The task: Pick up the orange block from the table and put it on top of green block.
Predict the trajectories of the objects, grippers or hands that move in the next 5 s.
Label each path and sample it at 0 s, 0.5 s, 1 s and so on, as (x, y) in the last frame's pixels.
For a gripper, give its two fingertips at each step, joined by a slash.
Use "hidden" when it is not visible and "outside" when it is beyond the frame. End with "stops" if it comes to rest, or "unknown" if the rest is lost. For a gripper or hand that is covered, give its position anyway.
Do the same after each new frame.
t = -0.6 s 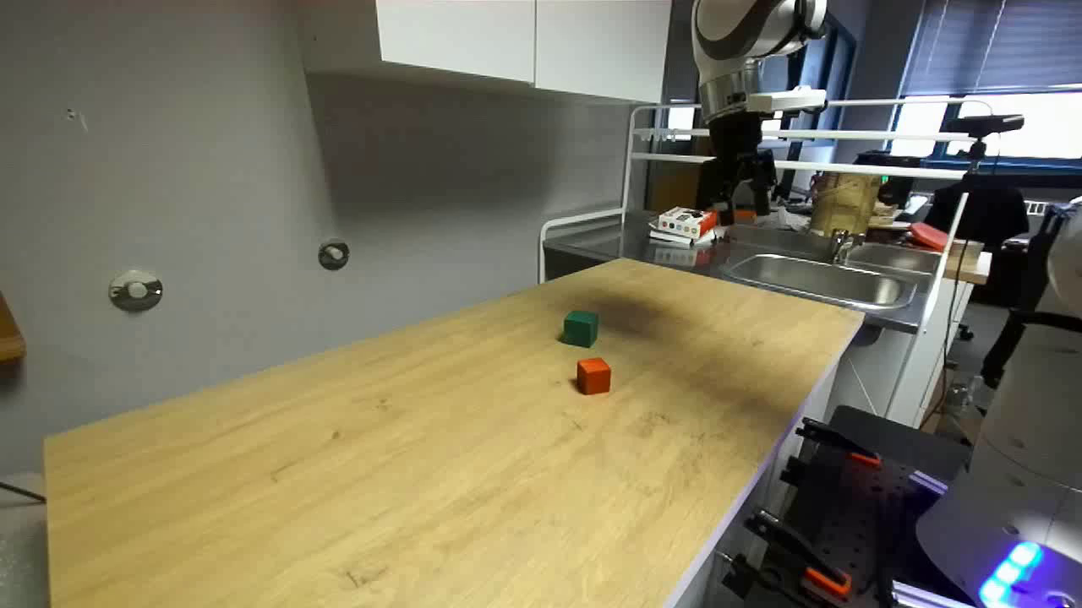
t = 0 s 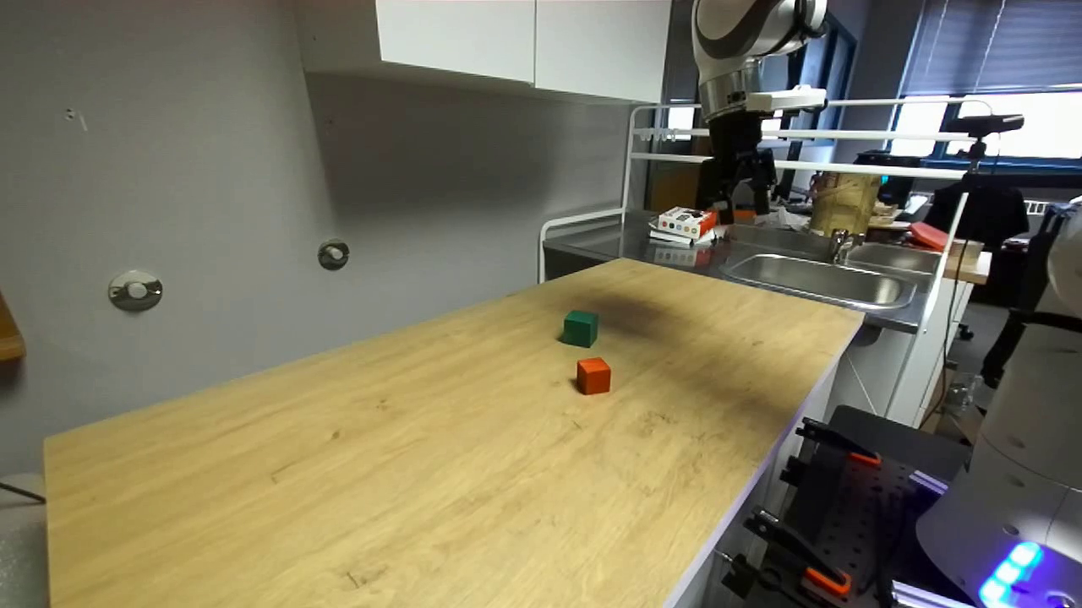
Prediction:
orange block: (593, 377) (593, 377) (593, 377) (593, 377) (593, 377) (591, 381) (583, 373) (571, 368) stops
gripper: (762, 214)/(729, 223) (744, 224)/(711, 233) (684, 257)/(654, 268) (640, 298)/(612, 315) (624, 338)/(601, 362) (626, 371)/(608, 396) (611, 374)/(603, 385) (602, 377)/(601, 378) (595, 362)/(586, 377) (580, 346)/(565, 373) (576, 350)/(564, 376)

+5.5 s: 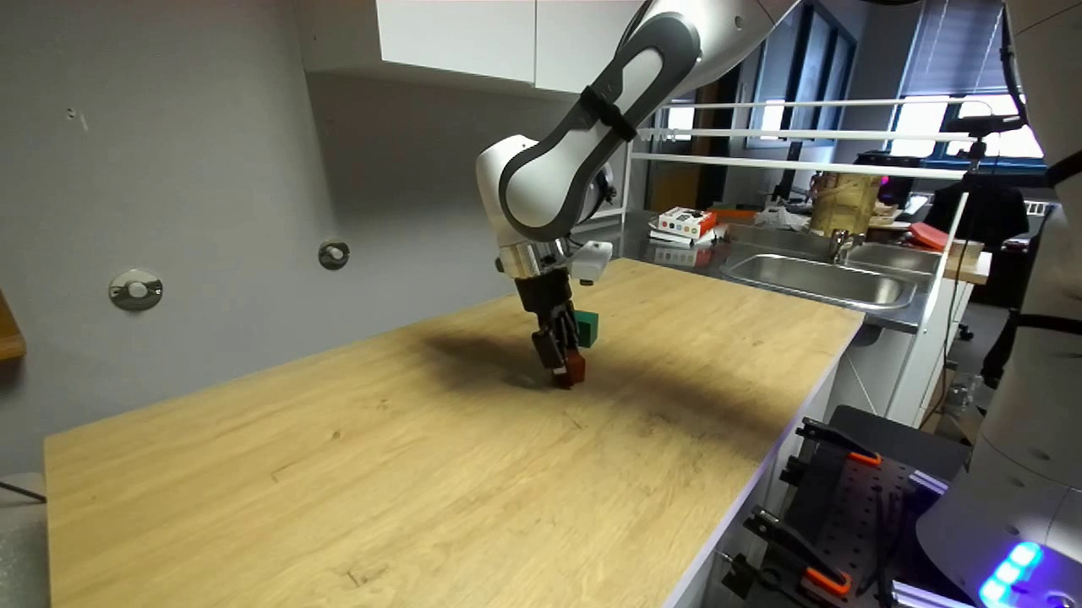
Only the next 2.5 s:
orange block: (568, 367) (563, 361) (570, 324) (576, 317) (581, 309) (587, 302)
gripper: (575, 363)/(568, 380) (570, 356)/(562, 372) (576, 319)/(566, 332) (589, 291)/(576, 301) (602, 295)/(589, 305) (596, 304)/(582, 314)

